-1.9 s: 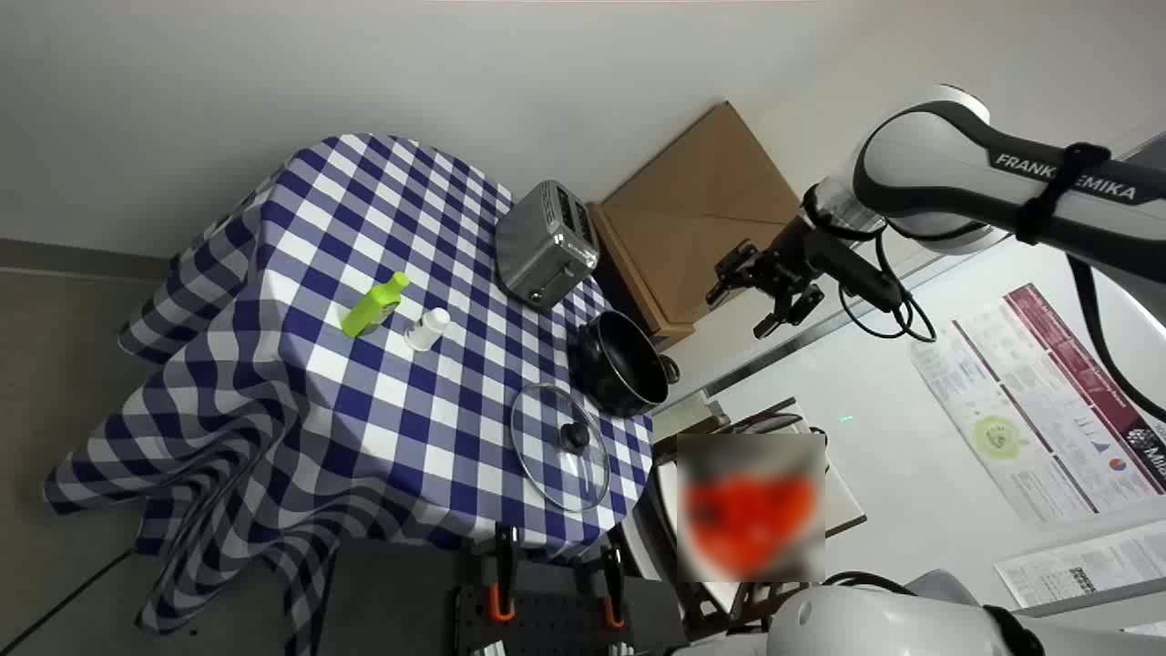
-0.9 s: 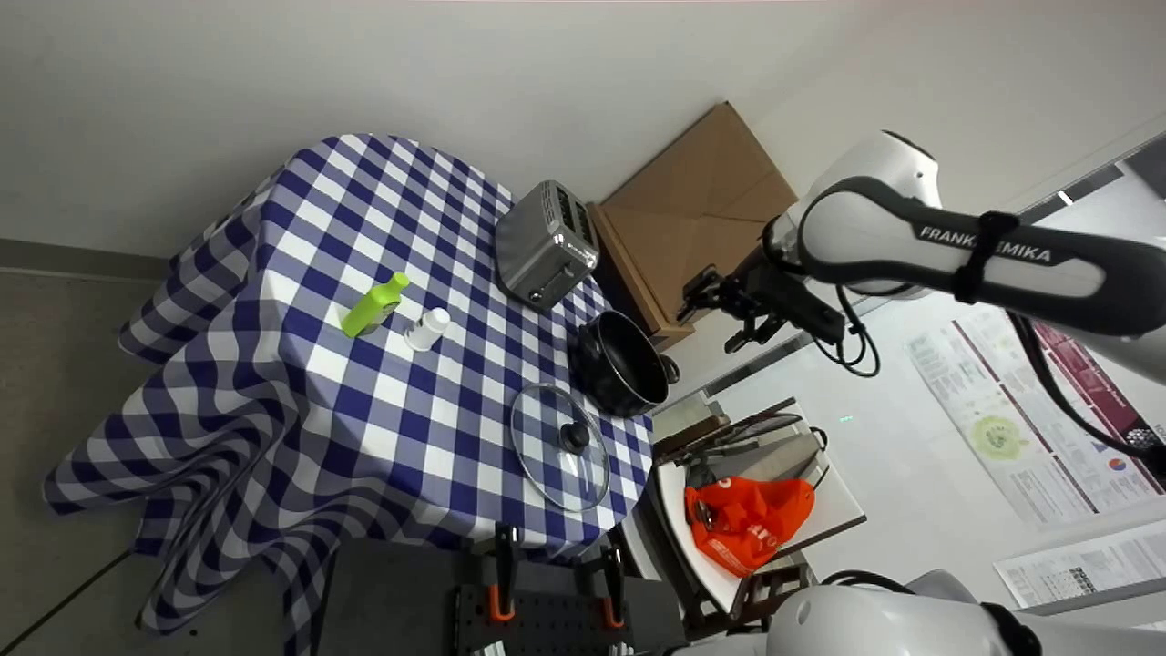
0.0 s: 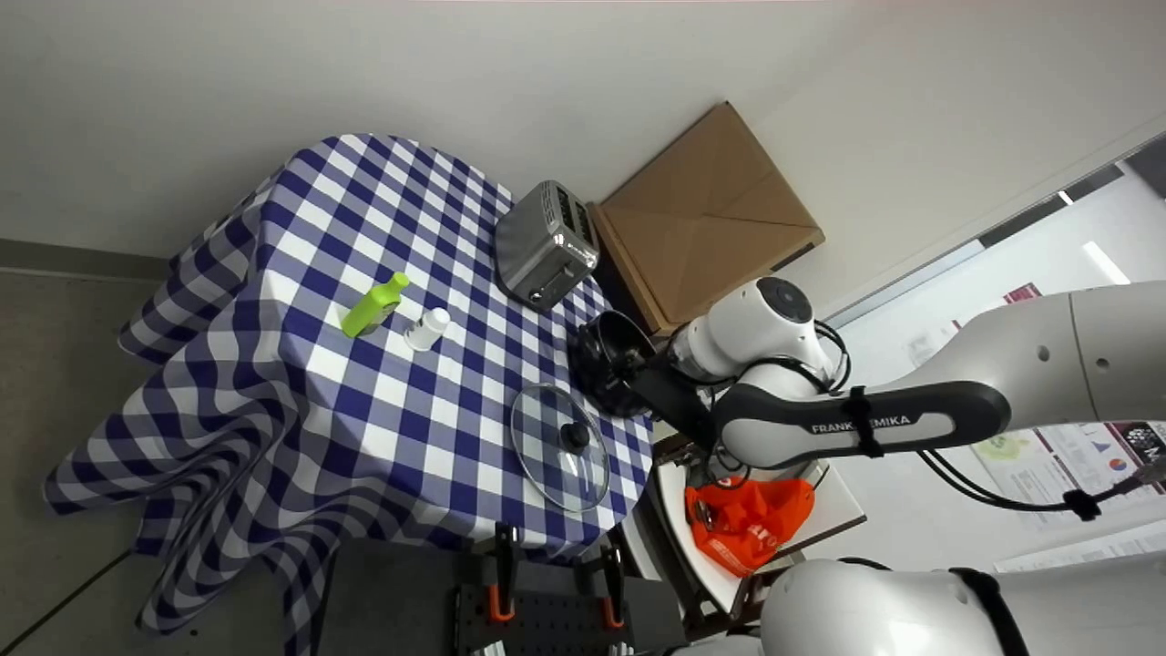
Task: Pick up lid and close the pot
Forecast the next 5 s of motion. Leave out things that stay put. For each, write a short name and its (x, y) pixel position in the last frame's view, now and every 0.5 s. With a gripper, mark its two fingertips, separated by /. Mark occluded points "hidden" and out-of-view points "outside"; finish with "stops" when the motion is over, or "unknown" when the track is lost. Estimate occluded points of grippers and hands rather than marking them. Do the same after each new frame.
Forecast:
glass lid with black knob: (561, 446) (561, 446) (561, 446) (558, 443) (554, 440) (548, 440) (542, 441) (541, 441) (541, 441) (534, 438) (547, 413)
gripper: (649, 414)/(610, 384) (620, 444)/(583, 414) (603, 447)/(567, 418) (582, 441)/(560, 423) (580, 432)/(562, 416) (572, 428)/(554, 411) (571, 434)/(548, 413) (578, 441)/(544, 412) (567, 435)/(549, 419) (560, 432)/(541, 416) (570, 410)/(550, 393)

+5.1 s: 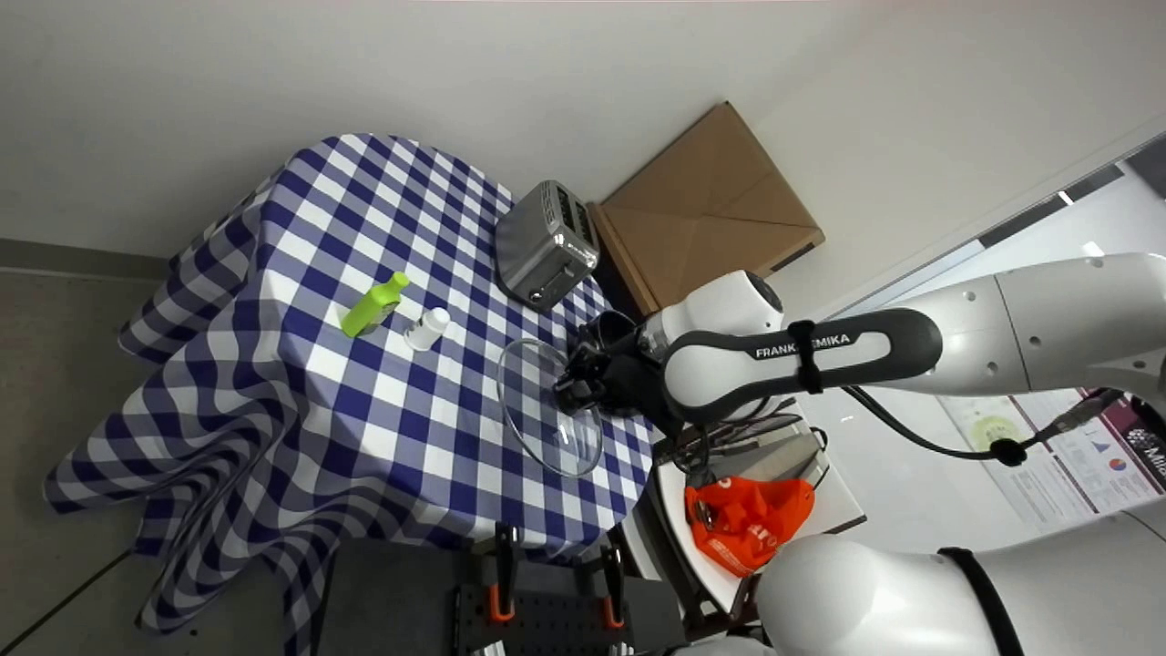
glass lid with black knob: (550, 406) (604, 354) (667, 326) (690, 340) (688, 340) (677, 342) (662, 348) (648, 355) (642, 355) stops
gripper: (578, 402)/(559, 385) (633, 349)/(615, 331) (696, 324)/(678, 305) (720, 341)/(704, 323) (715, 339)/(700, 323) (697, 338)/(682, 323) (678, 343)/(663, 329) (668, 353)/(652, 339) stops

